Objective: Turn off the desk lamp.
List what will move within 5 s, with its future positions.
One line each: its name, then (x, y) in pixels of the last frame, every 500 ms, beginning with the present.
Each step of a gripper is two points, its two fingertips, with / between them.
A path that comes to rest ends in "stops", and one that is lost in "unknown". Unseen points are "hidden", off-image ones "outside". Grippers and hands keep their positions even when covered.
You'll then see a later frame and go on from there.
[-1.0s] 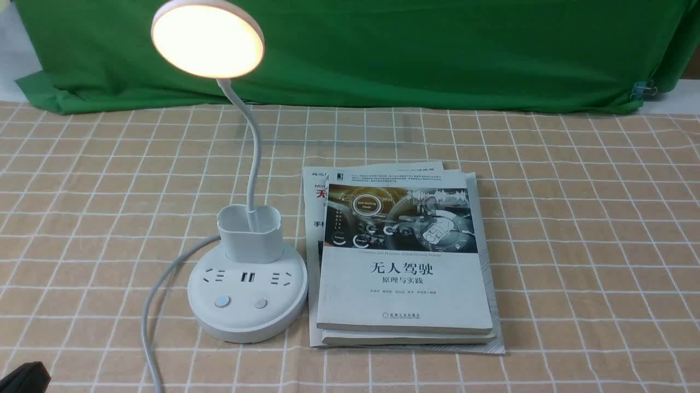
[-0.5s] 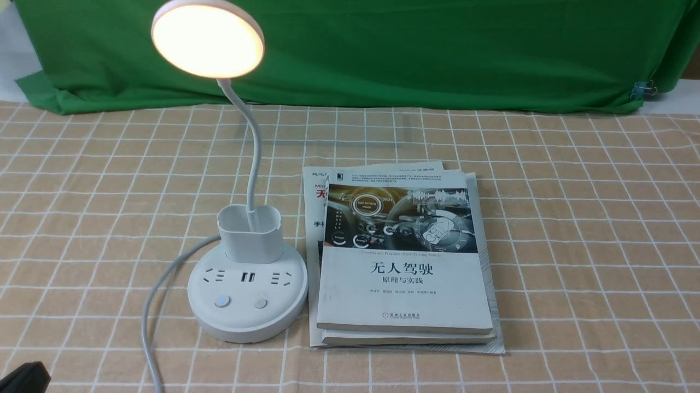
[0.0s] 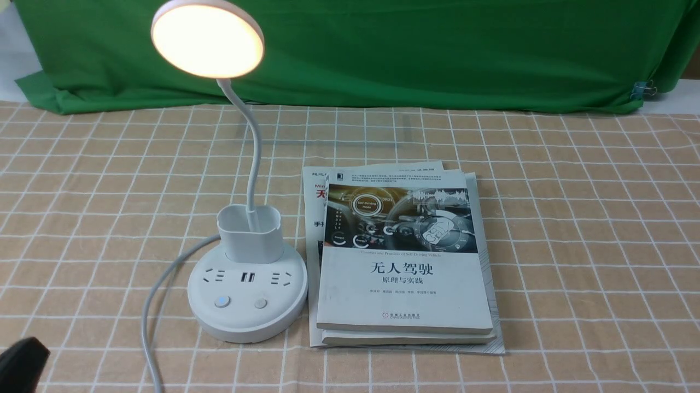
robot's left gripper: (17, 351)/(17, 351) outside (115, 317)/(115, 317) (251, 305)/(251, 305) (264, 310)/(264, 310) (266, 301)/(266, 301) (268, 311)/(268, 311) (268, 284)/(268, 284) (268, 306)/(268, 306) (222, 273)/(222, 273) (144, 318)/(144, 318)

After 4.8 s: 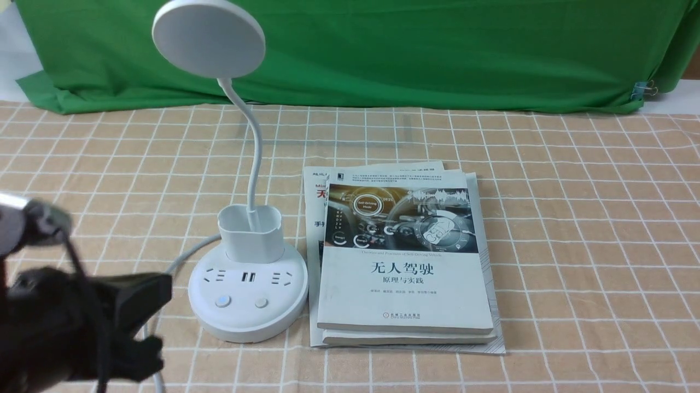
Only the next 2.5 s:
robot's left gripper: (158, 293)/(158, 293) (142, 329)/(142, 329) (18, 339)/(18, 339) (9, 378)/(10, 378) stops

